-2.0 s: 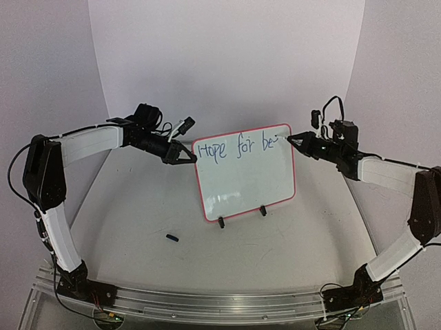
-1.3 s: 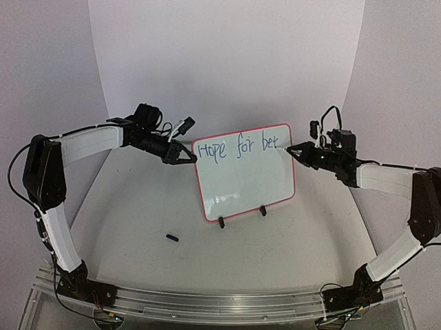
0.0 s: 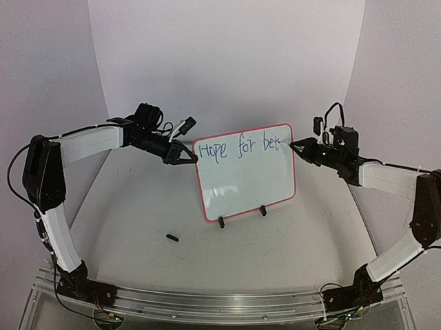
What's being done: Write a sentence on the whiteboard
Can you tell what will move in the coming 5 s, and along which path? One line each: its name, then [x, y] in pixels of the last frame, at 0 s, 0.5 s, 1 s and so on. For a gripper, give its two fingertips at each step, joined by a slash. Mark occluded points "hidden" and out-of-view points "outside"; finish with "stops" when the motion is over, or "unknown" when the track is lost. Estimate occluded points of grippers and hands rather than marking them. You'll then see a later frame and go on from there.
right gripper: [289, 146]/[289, 144] [293, 143]/[293, 140] [293, 139]/[293, 136] [291, 144]/[291, 141] [291, 151]/[291, 148] [294, 148]/[294, 145] [293, 146]/[294, 143] [294, 145]/[295, 142] stops

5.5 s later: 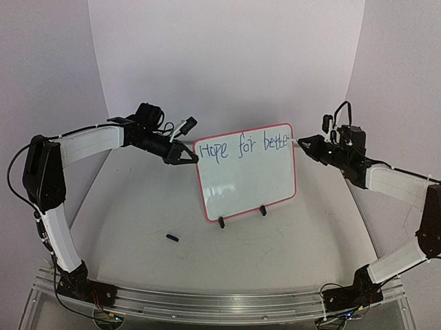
white marker pen: [300, 142] [298, 137] [298, 137] [299, 142] [300, 147] [300, 141] [300, 140] [297, 143] [283, 153] [268, 162] [252, 170]
right gripper: [298, 142]/[298, 140] [295, 138]/[296, 135] [296, 138]/[297, 135] [297, 143]/[298, 140] [298, 147]/[298, 145] [298, 141]/[298, 139] [298, 141]/[299, 138] [294, 144]/[295, 141] [281, 154]/[281, 151] [266, 164]/[267, 160] [249, 172]/[250, 169]

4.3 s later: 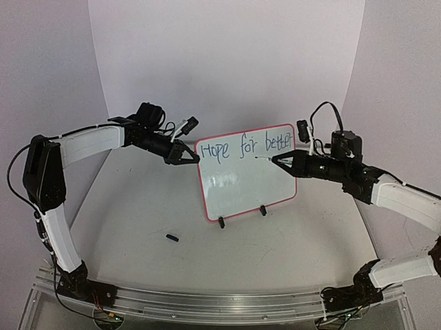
white marker pen: [274, 159] [257, 168] [241, 176] [231, 181] [230, 182] [229, 183] [231, 179] [234, 171] [234, 176] [236, 176] [237, 176]
right gripper: [271, 161]/[272, 157] [255, 169]/[255, 166] [238, 177]/[239, 174] [228, 183]/[228, 180] [227, 184]/[228, 181] [226, 185]/[227, 182] [228, 180]/[229, 177] [231, 172]/[232, 169] [231, 177]/[232, 174] [233, 177]/[233, 174] [235, 177]/[235, 174]

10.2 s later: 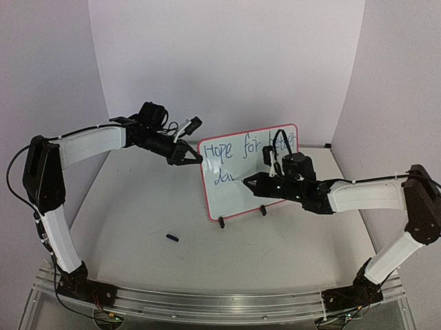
white marker pen: [245, 181] [246, 182] [246, 182] [246, 184] [243, 189] [258, 168] [257, 169] [255, 171] [255, 172] stops
right gripper: [243, 183]/[243, 180] [243, 183]/[244, 180] [244, 183]/[244, 181] [243, 185]/[244, 182] [241, 190]/[241, 187] [255, 169]/[256, 166] [254, 169]/[255, 167] [252, 172]/[253, 169] [252, 173]/[253, 170] [253, 176]/[253, 173] [254, 176]/[255, 173]

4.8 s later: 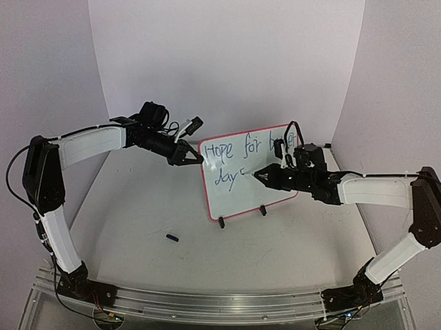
red-framed whiteboard: [250, 172] [250, 172] [250, 172] [250, 172] [251, 172] [251, 172] [251, 172] [250, 172] [237, 169] [229, 174] [226, 176]
white marker pen: [256, 175] [258, 176] [256, 179] [254, 177] [259, 173] [261, 178] [262, 181] [278, 159] [287, 152] [288, 153] [288, 156]
left gripper: [203, 162]/[203, 158] [203, 162]/[203, 158] [203, 162]/[203, 158] [203, 162]/[203, 158] [203, 162]/[203, 158] [203, 162]/[203, 158] [203, 162]/[203, 158] [202, 162]/[203, 158] [187, 167]/[188, 163] [182, 173]/[184, 169] [181, 178]/[183, 174]
right gripper: [254, 176]/[254, 173] [255, 177]/[256, 174] [254, 179]/[254, 177] [251, 178]/[252, 175] [257, 174]/[257, 172] [258, 179]/[259, 176] [259, 181]/[260, 179] [275, 160]/[276, 157] [285, 154]/[286, 150] [286, 155]/[287, 151] [286, 157]/[287, 154]

